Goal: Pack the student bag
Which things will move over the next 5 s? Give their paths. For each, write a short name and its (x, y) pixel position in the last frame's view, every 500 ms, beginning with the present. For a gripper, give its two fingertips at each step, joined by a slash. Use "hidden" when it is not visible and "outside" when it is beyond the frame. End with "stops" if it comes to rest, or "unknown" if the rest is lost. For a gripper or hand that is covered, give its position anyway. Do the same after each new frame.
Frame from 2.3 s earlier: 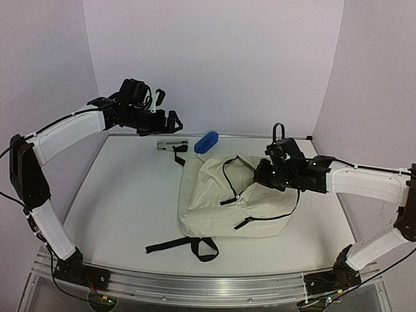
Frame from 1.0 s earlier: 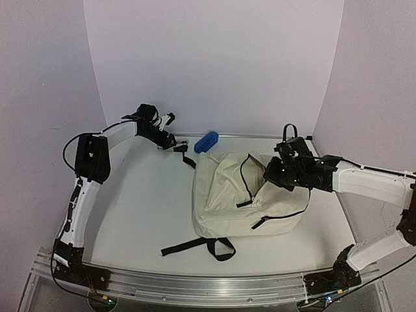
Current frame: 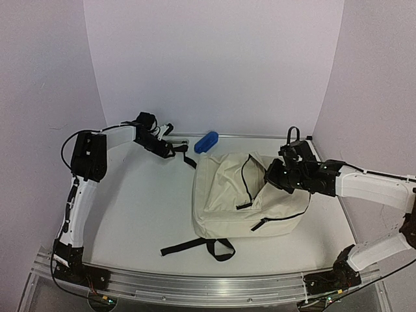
white and black stapler: (172, 145) (172, 145) (172, 145) (172, 145) (175, 146) (179, 146) (181, 147) (181, 148) (181, 148) (180, 149) (175, 150)
robot's left gripper: (163, 150)/(175, 155) (153, 139)/(168, 138) (150, 145)/(164, 139) (154, 147)/(167, 140) (160, 147)/(169, 140) (166, 152)/(174, 147) (161, 145)/(173, 143) (159, 143)/(173, 144) (168, 150)/(182, 154) (173, 152)/(180, 156) (170, 156)/(175, 158)

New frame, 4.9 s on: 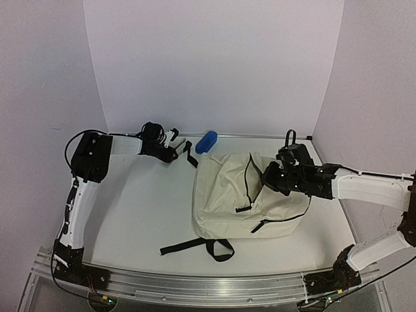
white and black stapler: (177, 150) (170, 150) (180, 130) (200, 120) (213, 126) (215, 127) (220, 127) (222, 129) (238, 130) (268, 146) (281, 156)
robot's left gripper: (171, 155)/(176, 157) (163, 156)/(169, 156) (173, 136)/(176, 132) (196, 131)/(195, 125) (211, 139)/(210, 133) (212, 138)/(211, 132) (215, 137)/(214, 132) (217, 140)/(217, 136) (213, 148)/(218, 140) (222, 158)/(239, 156) (233, 176)/(248, 179)
robot's right gripper: (262, 178)/(263, 178) (258, 170)/(270, 177) (255, 129)/(272, 141) (223, 128)/(235, 141) (218, 115)/(225, 129) (216, 117)/(222, 130) (213, 117)/(219, 132) (215, 118)/(218, 125) (230, 120)/(233, 126) (268, 133)/(278, 138) (276, 142)/(286, 146)

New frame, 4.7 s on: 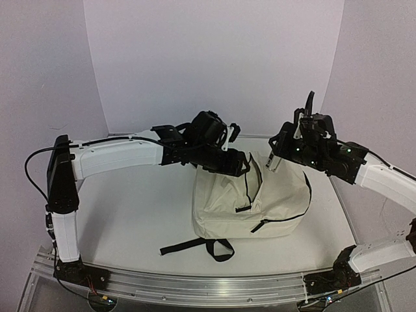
white and black stapler: (279, 153) (281, 157) (278, 162) (261, 165) (253, 176) (249, 179) (245, 180) (244, 180) (244, 181) hidden hidden
robot's left gripper: (231, 168)/(248, 169) (232, 177)/(248, 180) (238, 179)/(239, 179) (238, 172)/(239, 173) (237, 172)/(238, 172) (237, 169)/(237, 169) (235, 168)/(235, 169) (234, 169)/(235, 169) (234, 169)/(235, 169) (235, 169)/(236, 169) (230, 164)/(245, 169)
robot's right gripper: (272, 141)/(282, 145) (275, 145)/(285, 149) (273, 149)/(283, 153) (254, 153)/(263, 157) (246, 164)/(255, 168) (238, 174)/(248, 178) (246, 150)/(264, 159) (249, 160)/(260, 165) (240, 172)/(246, 175) (227, 174)/(232, 177) (249, 158)/(262, 165)

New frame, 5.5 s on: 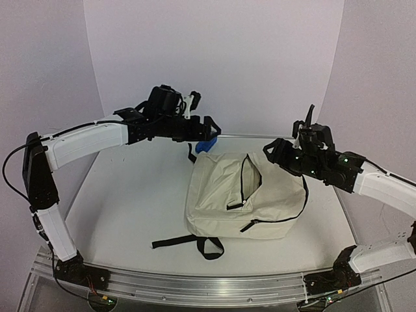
robot's left gripper: (200, 135)/(221, 133) (188, 148)/(207, 145) (194, 145)/(211, 146) (194, 153)/(211, 155) (193, 152)/(210, 154) (176, 140)/(195, 137) (170, 141)/(187, 136) (172, 147)/(188, 142) (185, 149)/(194, 140) (192, 148)/(197, 140) (197, 148)/(200, 140)
robot's right gripper: (265, 149)/(279, 158) (265, 154)/(278, 163) (265, 156)/(277, 166) (258, 159)/(271, 169) (224, 126)/(243, 133) (211, 142)/(230, 147) (206, 148)/(223, 153) (199, 140)/(212, 147) (197, 141)/(206, 150) (200, 142)/(208, 152) (204, 143)/(210, 151)

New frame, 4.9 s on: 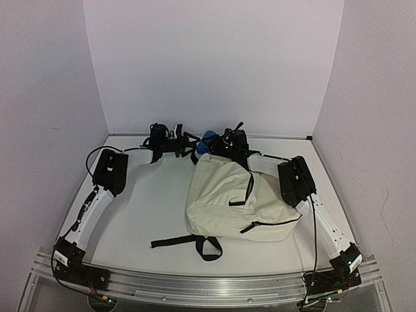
cream canvas backpack: (244, 200) (244, 200) (243, 207) (241, 218) (241, 223) stops
blue plastic case: (206, 143) (202, 145) (192, 152) (178, 163) (171, 169) (172, 169) (172, 169) (172, 169) (170, 163) (176, 145) (194, 135)
robot's left gripper: (196, 148)/(199, 140) (196, 149)/(199, 142) (194, 159)/(197, 152) (189, 171)/(195, 165) (167, 167)/(179, 159) (158, 170)/(178, 168) (161, 166)/(180, 170) (164, 169)/(178, 173) (166, 169)/(175, 173) (164, 122)/(175, 123) (194, 143)/(204, 141)
robot's right gripper: (203, 142)/(210, 152) (206, 146)/(209, 151) (202, 152)/(206, 156) (185, 167)/(189, 170) (181, 174)/(189, 177) (195, 142)/(211, 147) (214, 143)/(232, 148) (225, 129)/(244, 136) (232, 126)/(252, 134) (230, 119)/(245, 131) (205, 128)/(218, 141)

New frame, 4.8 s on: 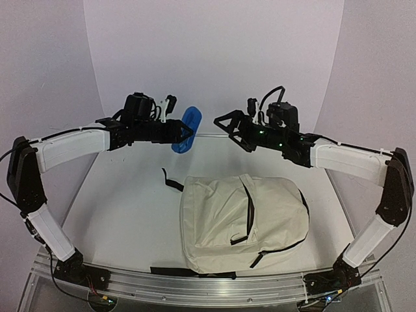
blue plastic case: (187, 130) (203, 140) (210, 143) (225, 134) (287, 121) (291, 139) (294, 142) (284, 158) (266, 178) (254, 189) (250, 199)
robot's left gripper: (181, 133)/(191, 133) (200, 145)/(209, 144) (201, 151)/(216, 152) (192, 150)/(212, 151) (227, 180)/(249, 188) (231, 195)/(258, 211) (223, 196)/(242, 208) (226, 200)/(232, 204) (229, 199)/(230, 200) stops
robot's right gripper: (215, 122)/(229, 136) (203, 132)/(214, 143) (203, 138)/(210, 144) (226, 122)/(233, 128) (287, 112)/(294, 118) (288, 132)/(296, 137) (293, 133)/(300, 138) (283, 144)/(290, 149) (260, 167)/(265, 171) (244, 184)/(250, 187) (235, 197)/(241, 200)

